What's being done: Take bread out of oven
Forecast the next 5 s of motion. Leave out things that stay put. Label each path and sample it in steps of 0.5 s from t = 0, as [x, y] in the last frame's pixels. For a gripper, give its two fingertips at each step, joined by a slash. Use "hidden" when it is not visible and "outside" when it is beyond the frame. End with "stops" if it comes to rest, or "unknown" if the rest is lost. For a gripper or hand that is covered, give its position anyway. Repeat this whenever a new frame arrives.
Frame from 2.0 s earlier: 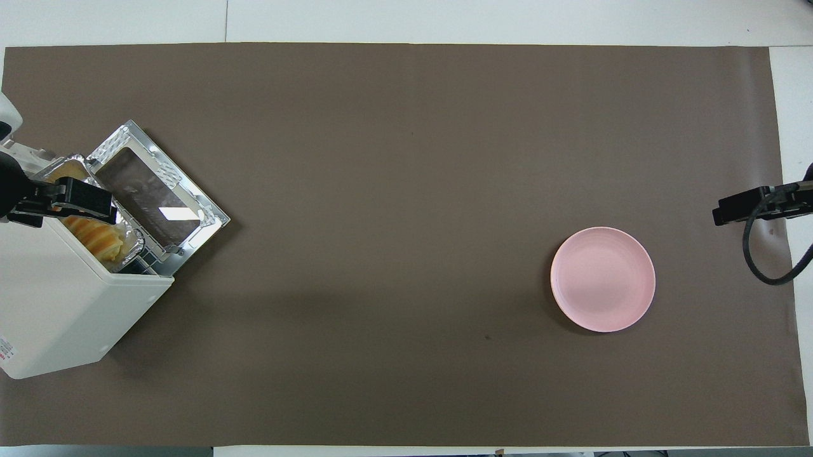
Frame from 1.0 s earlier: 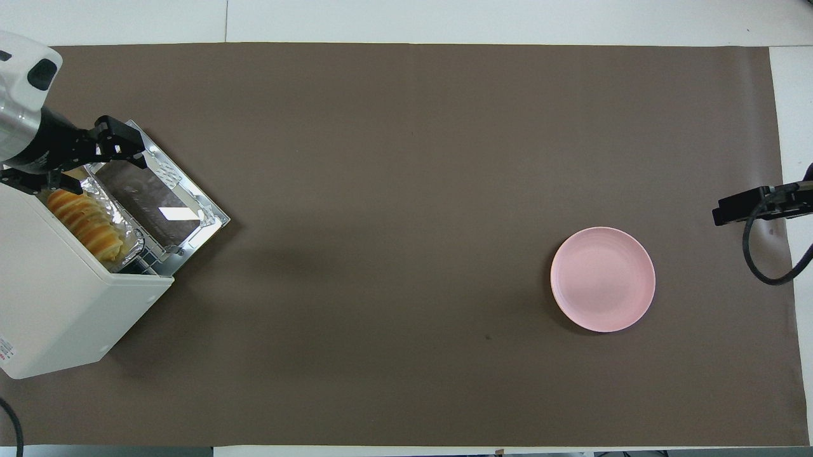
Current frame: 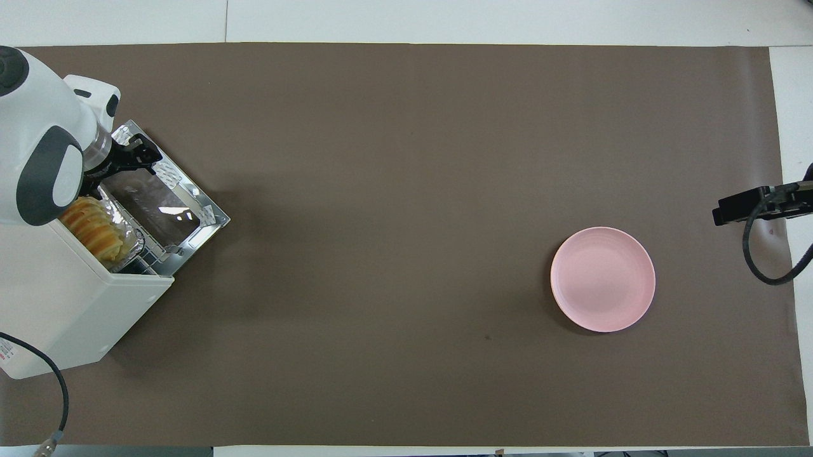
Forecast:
aluminium foil tray: [86, 213] [91, 213] [98, 211] [157, 197] [341, 189] [381, 217] stops
golden ridged bread: [86, 222] [92, 221] [99, 218] [159, 201] [342, 189] [382, 216] stops
robot's left gripper: [146, 169]/[97, 193] [147, 182]/[112, 202] [137, 207]/[135, 208] [241, 158]/[241, 158] [382, 219]/[381, 219] [411, 231]/[411, 231] [407, 198]/[371, 203] [230, 162]/[167, 176] [150, 215]/[79, 232] [144, 235]/[72, 246] [123, 237]/[52, 242]
robot's right gripper: [786, 210]/[720, 217] [786, 210]/[720, 217] [786, 210]/[720, 217] [786, 210]/[720, 217] [785, 212]/[719, 219] [786, 213]/[720, 219] [787, 213]/[721, 219] [722, 210]/[655, 212] [575, 203]/[517, 194] [472, 217]/[424, 202] [455, 213]/[411, 200]

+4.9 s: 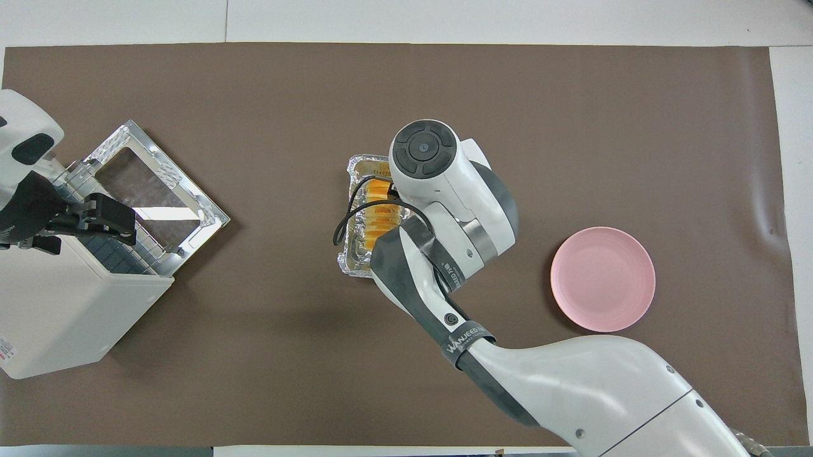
aluminium foil tray: [381, 217] [382, 217] [385, 218] [390, 216] [429, 189] [520, 149] [570, 138] [578, 131] stops
golden ridged bread: [382, 216] [383, 216] [385, 216] [390, 214] [429, 189] [520, 148] [567, 137] stops
robot's right gripper: [456, 215]/[412, 202] [451, 212]/[406, 209] [442, 218]/[410, 218] [423, 213]/[423, 213] [454, 186]/[453, 186] [559, 140]/[558, 140] [604, 128]/[604, 128] [606, 127]/[605, 127] [622, 132]/[595, 134] [633, 130]/[587, 139] [608, 129]/[563, 139]

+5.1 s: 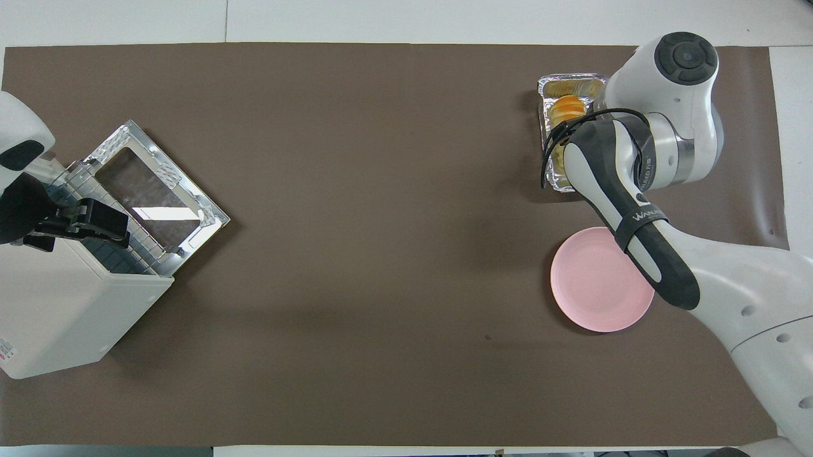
golden ridged bread: [569, 135] [569, 135] [569, 135] [570, 135] [572, 135] [580, 138] [602, 174] [608, 236] [595, 271] [583, 277] [580, 278]
robot's right gripper: [607, 130]/[562, 139] [604, 128]/[560, 137] [592, 127]/[555, 130] [578, 133]/[563, 134] [575, 134]/[569, 135] [583, 136]/[577, 136] [607, 162]/[601, 163] [612, 234]/[605, 235] [593, 268]/[587, 268] [585, 274]/[579, 275] [601, 273]/[570, 277]

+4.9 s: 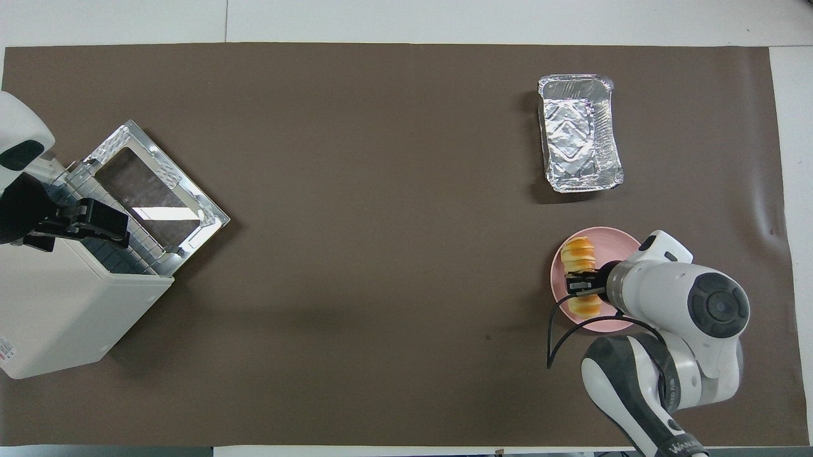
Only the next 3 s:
robot's right gripper: [594, 273]/[571, 276] [645, 244]/[594, 250] [723, 216]/[664, 228] [757, 235]/[694, 247] [801, 228]/[733, 238] [791, 219]/[724, 229] [802, 219]/[734, 227]

